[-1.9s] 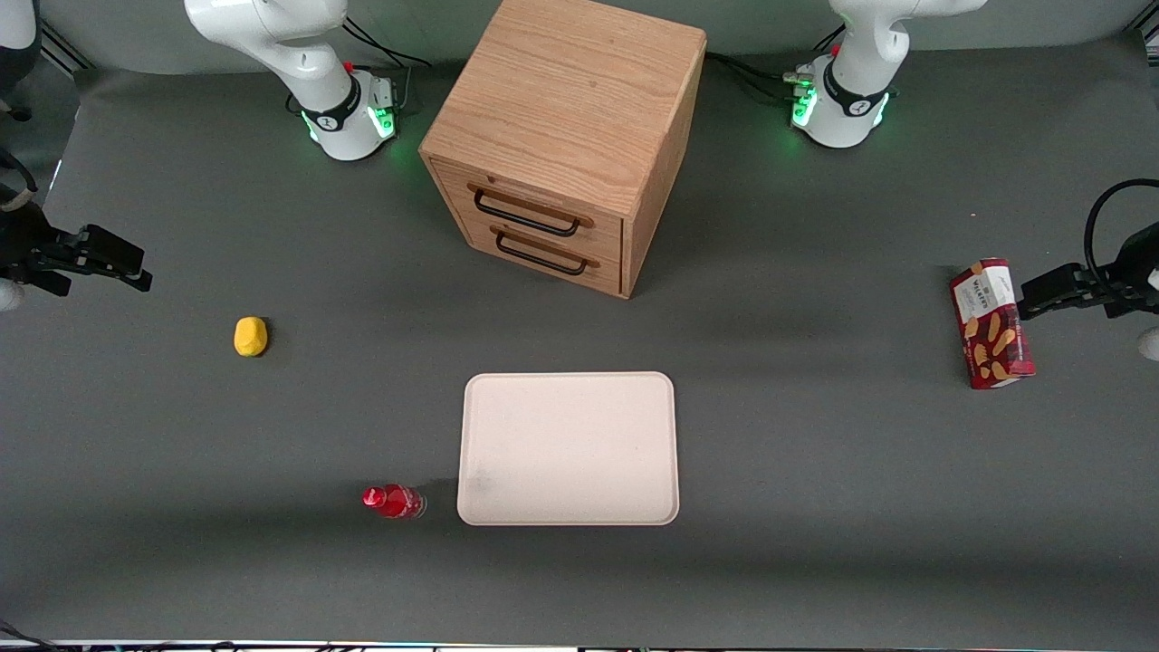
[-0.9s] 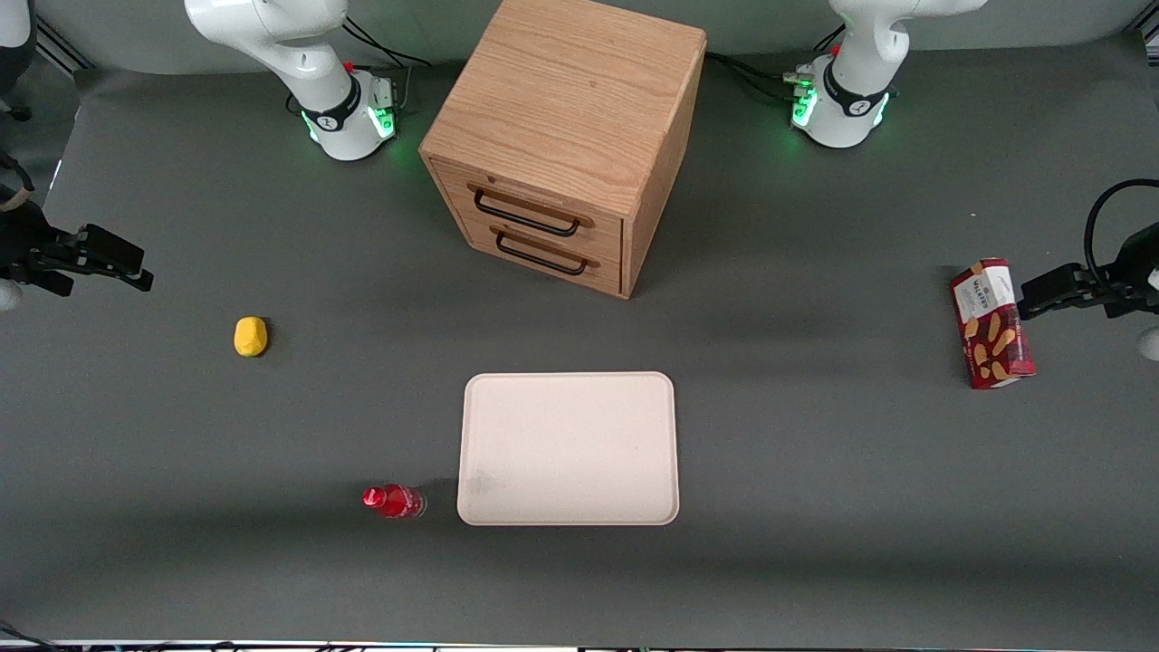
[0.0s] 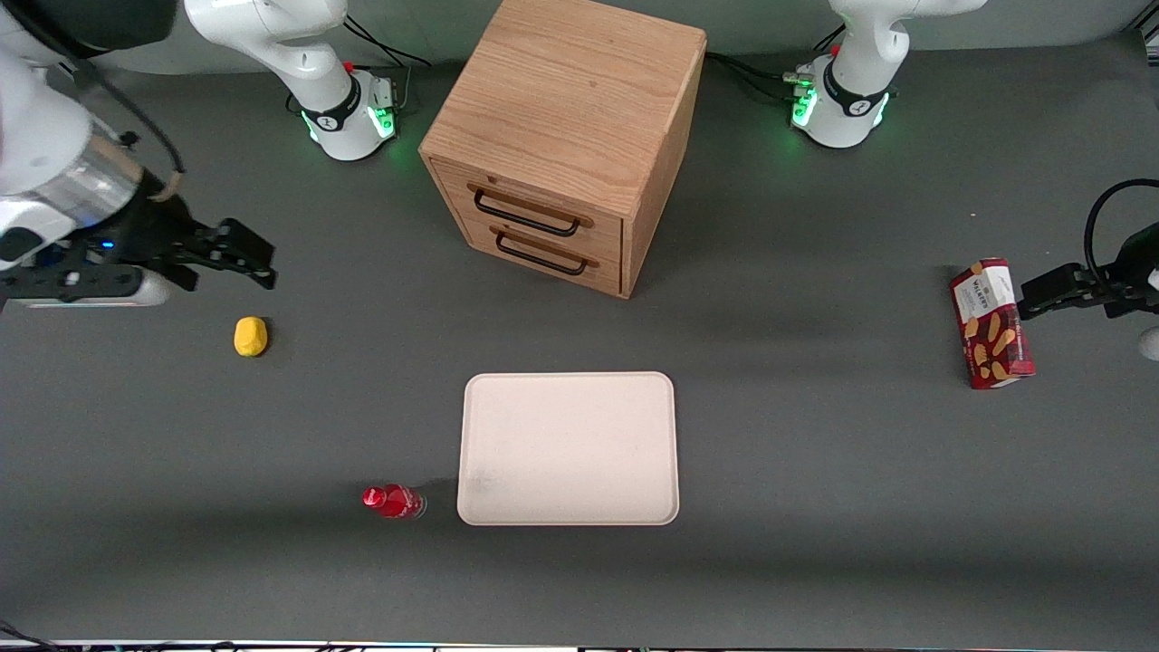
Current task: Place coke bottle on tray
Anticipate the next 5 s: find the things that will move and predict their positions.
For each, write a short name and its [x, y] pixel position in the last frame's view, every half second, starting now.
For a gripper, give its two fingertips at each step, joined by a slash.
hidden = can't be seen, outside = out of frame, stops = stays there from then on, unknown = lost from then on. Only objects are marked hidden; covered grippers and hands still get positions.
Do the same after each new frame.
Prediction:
red coke bottle: [395, 502] [395, 502] [395, 502] [395, 502] [395, 502] [395, 502] [395, 502] [395, 502] [395, 502] [384, 482] [336, 422]
gripper: [204, 285]/[276, 283] [228, 327]/[300, 323] [248, 426]/[316, 421] [266, 442]/[336, 434] [293, 470]/[359, 459] [329, 495]/[390, 484] [338, 509]/[395, 499] [349, 511]/[397, 503] [366, 511]/[384, 508] [356, 493]/[375, 490] [294, 434]/[317, 430]

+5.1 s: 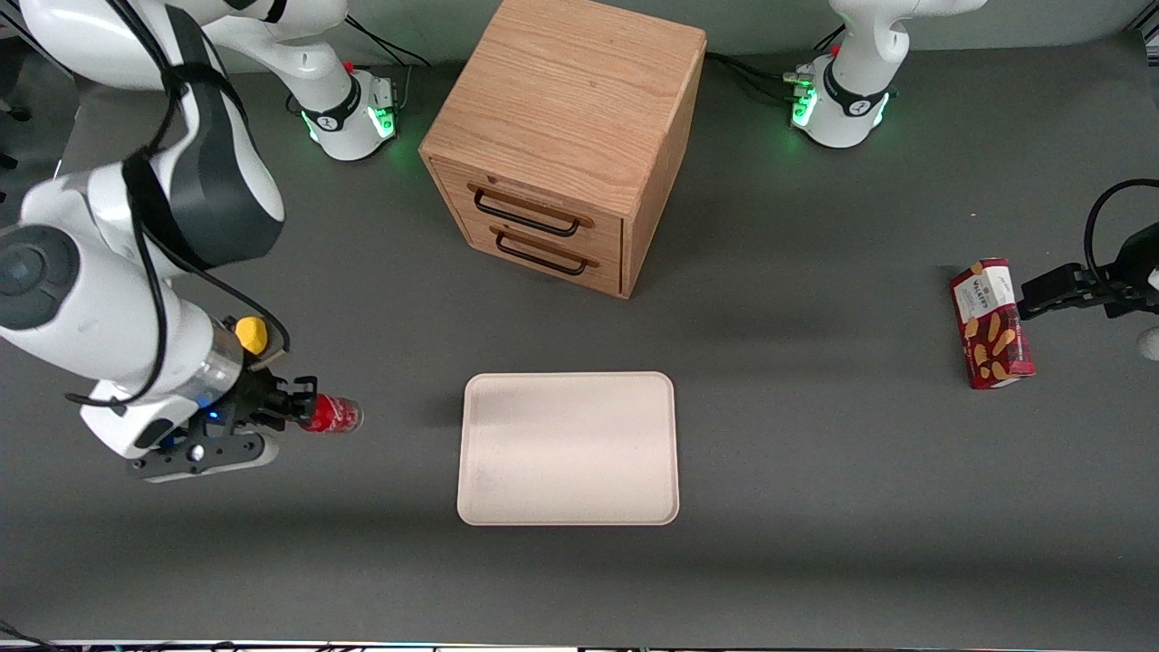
red coke bottle: [328, 413] [323, 388] [416, 378] [464, 402] [476, 458] [485, 474] stops
gripper: [287, 425]/[309, 422] [269, 398]/[292, 394] [369, 378]/[392, 377] [424, 400]/[446, 399] [443, 467]/[463, 467] [458, 479]/[477, 479] [451, 483]/[478, 483] [417, 461]/[477, 463] [390, 362]/[459, 362] [302, 296]/[381, 294] [134, 286]/[214, 276]

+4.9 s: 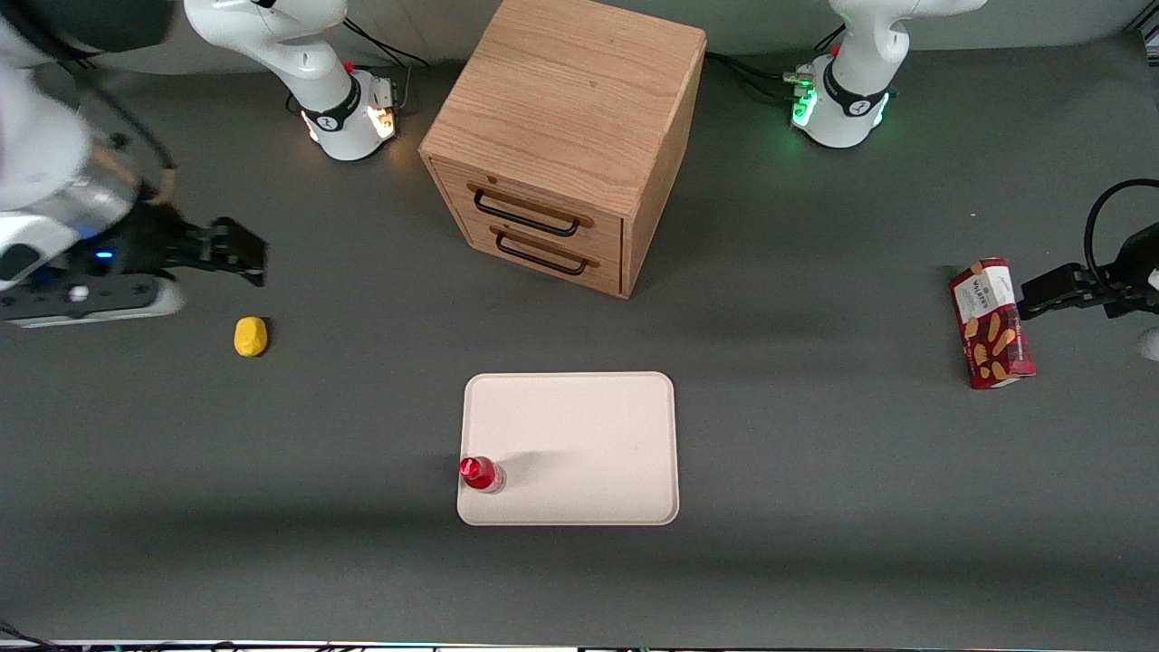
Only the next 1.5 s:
gripper: [179, 288]/[260, 280] [85, 283]/[163, 272] [84, 304]/[159, 292] [67, 296]/[143, 285]

